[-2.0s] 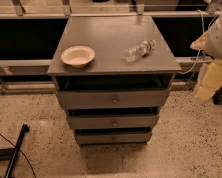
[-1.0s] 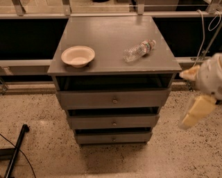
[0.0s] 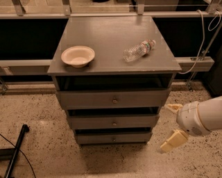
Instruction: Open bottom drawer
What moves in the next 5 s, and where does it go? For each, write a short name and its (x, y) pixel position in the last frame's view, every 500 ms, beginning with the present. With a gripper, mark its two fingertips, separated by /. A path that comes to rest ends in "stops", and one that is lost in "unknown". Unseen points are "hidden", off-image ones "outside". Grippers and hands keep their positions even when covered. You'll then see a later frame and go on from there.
robot gripper with yellow fingers: (165, 106)/(158, 151) (153, 107)/(143, 147) (140, 107)/(129, 144) (145, 109)/(133, 145) (144, 114)/(134, 147) (141, 120)/(133, 151) (138, 126)/(132, 154) (135, 128)/(133, 157) (134, 131)/(135, 158) stops

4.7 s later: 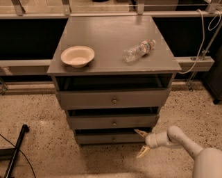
gray drawer with knob: (113, 137) (113, 137) (113, 137) (113, 137) (113, 137) (113, 137) (113, 137) (113, 138) (113, 140) (113, 142) (113, 143)
robot gripper with yellow fingers: (135, 130)/(137, 157) (134, 131)/(135, 159) (134, 131)/(135, 158) (134, 128)/(134, 155) (133, 128)/(134, 152) (133, 129)/(133, 149) (133, 129)/(133, 146) (133, 132)/(133, 143) (133, 137)/(134, 151) (133, 139)/(135, 160) (134, 136)/(137, 162)

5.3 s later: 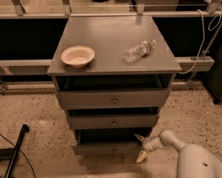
robot gripper with yellow fingers: (134, 135)/(137, 162) (134, 137)/(136, 159) (134, 140)/(135, 155) (136, 147)/(137, 153) (138, 151)/(138, 152) (137, 147)/(138, 155) (134, 137)/(139, 164) (134, 137)/(138, 163) (133, 140)/(136, 159) (133, 145)/(134, 155) (134, 148)/(135, 157)

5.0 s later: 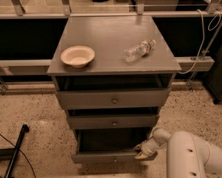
gray drawer with knob: (114, 147) (114, 147) (114, 147) (114, 147) (114, 148) (115, 152) (115, 157) stops
robot gripper with yellow fingers: (134, 148)/(135, 157) (134, 149)/(135, 159) (133, 147)/(138, 166) (133, 145)/(141, 172) (135, 149)/(139, 172) (135, 158)/(139, 171) (139, 171)/(140, 173) (137, 164)/(140, 173) (136, 162)/(137, 165) (136, 163)/(137, 165) (136, 164)/(137, 166)

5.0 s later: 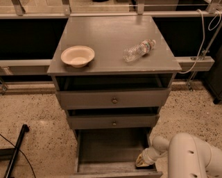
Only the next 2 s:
gray drawer with knob: (115, 157) (115, 158) (115, 160) stops
robot gripper with yellow fingers: (136, 164)/(137, 166) (136, 167)/(137, 169) (138, 173)/(139, 175) (140, 173)/(142, 176) (142, 168)/(143, 171)

